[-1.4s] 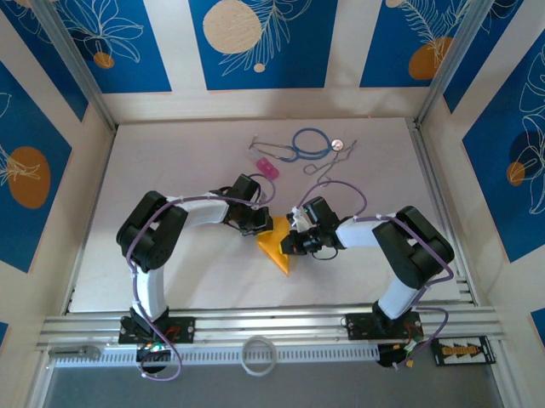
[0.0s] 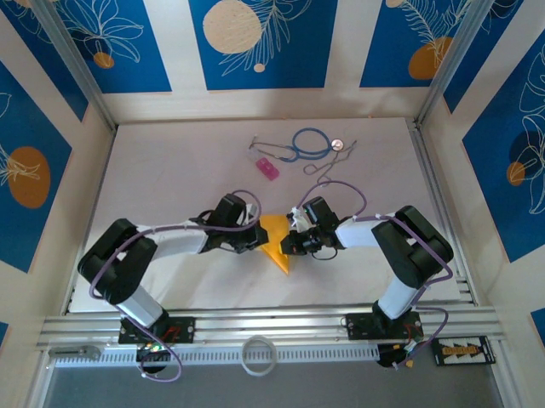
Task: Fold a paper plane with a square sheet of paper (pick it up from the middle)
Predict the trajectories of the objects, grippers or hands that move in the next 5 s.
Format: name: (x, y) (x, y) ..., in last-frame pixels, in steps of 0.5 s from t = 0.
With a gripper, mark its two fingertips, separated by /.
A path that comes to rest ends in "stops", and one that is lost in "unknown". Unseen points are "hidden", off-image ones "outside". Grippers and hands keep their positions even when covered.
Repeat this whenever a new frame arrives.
robot's left gripper: (269, 241)/(269, 241) (277, 247)/(277, 246) (275, 248)/(275, 248) (273, 250)/(273, 250) stops
robot's right gripper: (281, 250)/(281, 250) (281, 250)/(281, 250) (281, 250)/(281, 250) (281, 251)/(281, 251) (281, 250)/(281, 250) (282, 239)/(288, 239) (275, 262)/(276, 262) (279, 265)/(279, 265) (284, 269)/(284, 269) (292, 275)/(292, 275) (278, 261)/(278, 261)

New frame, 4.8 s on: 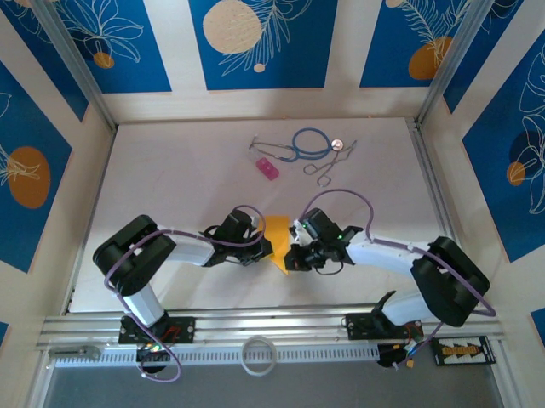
robot's left gripper: (273, 252)/(273, 252) (273, 252)/(273, 252) (272, 251)/(272, 251) (275, 256)/(275, 256) (268, 251)/(268, 251) (261, 246)/(261, 245) (250, 240)/(252, 240) (264, 244)/(266, 243) (268, 249)/(269, 249) stops
robot's right gripper: (286, 266)/(287, 266) (281, 266)/(281, 266) (282, 267)/(282, 267) (282, 267)/(282, 267) (282, 266)/(283, 266) (282, 265)/(283, 265) (282, 265)/(283, 265) (283, 265)/(283, 265) (285, 267)/(286, 267) (273, 259)/(274, 259) (280, 267)/(280, 267)

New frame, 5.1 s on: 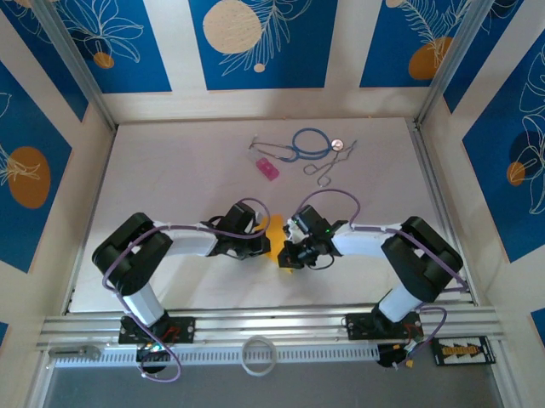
robot's left gripper: (268, 249)/(268, 249) (268, 249)/(268, 249) (268, 249)/(268, 249) (268, 249)/(268, 249) (270, 250)/(270, 250) (277, 258)/(278, 258) (270, 251)/(270, 251) (257, 244)/(257, 244) (250, 238)/(251, 238) stops
robot's right gripper: (280, 266)/(280, 266) (275, 261)/(275, 261) (292, 274)/(293, 275) (280, 256)/(281, 256) (283, 262)/(283, 262) (283, 262)/(283, 262) (283, 262)/(283, 262) (284, 263)/(284, 263) (285, 263)/(285, 263) (292, 246)/(298, 248) (285, 246)/(290, 248)

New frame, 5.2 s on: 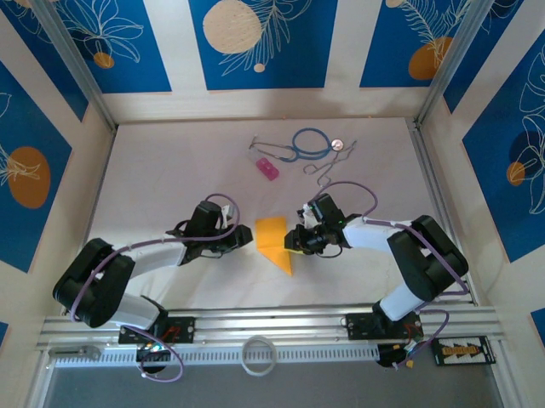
orange sheet of paper: (273, 241) (273, 241) (273, 241) (274, 241) (275, 240) (275, 240) (276, 240) (277, 241) (270, 242) (258, 239) (252, 241)
robot's left gripper: (246, 241)/(253, 238) (245, 241)/(253, 238) (245, 241)/(253, 238) (245, 243)/(253, 239) (250, 244)/(257, 239) (254, 243)/(261, 237) (261, 237)/(264, 233) (263, 234)/(263, 233) (255, 235)/(255, 235) (244, 231)/(244, 231) (239, 232)/(239, 232)
robot's right gripper: (285, 247)/(290, 248) (285, 249)/(290, 251) (286, 251)/(287, 251) (284, 246)/(284, 246) (284, 247)/(284, 247) (285, 243)/(286, 244) (286, 245)/(286, 245) (288, 246)/(288, 246) (292, 242)/(297, 243) (306, 237)/(312, 239) (290, 247)/(297, 245)

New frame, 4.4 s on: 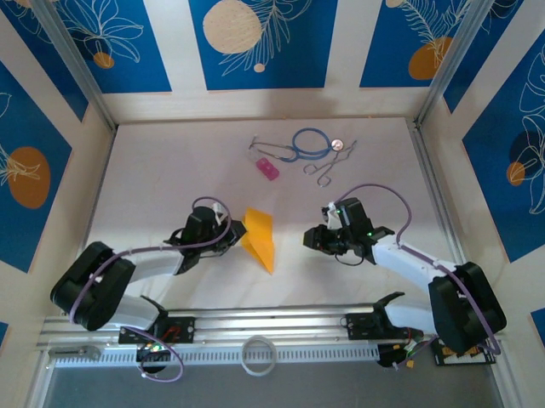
robot's left gripper: (246, 229)/(246, 229) (240, 232)/(240, 232) (240, 234)/(240, 234) (243, 235)/(243, 235) (243, 235)/(243, 235) (243, 235)/(243, 235) (238, 238)/(245, 231) (239, 237)/(248, 228) (242, 234)/(244, 232) (249, 233)/(249, 232) (249, 233)/(249, 232)
robot's right gripper: (304, 241)/(310, 243) (296, 241)/(303, 241) (272, 259)/(279, 253) (262, 261)/(268, 253) (259, 258)/(265, 250) (261, 255)/(265, 250) (265, 253)/(266, 252) (266, 253)/(267, 251) (265, 253)/(267, 251) (269, 253)/(274, 248) (271, 253)/(276, 249)

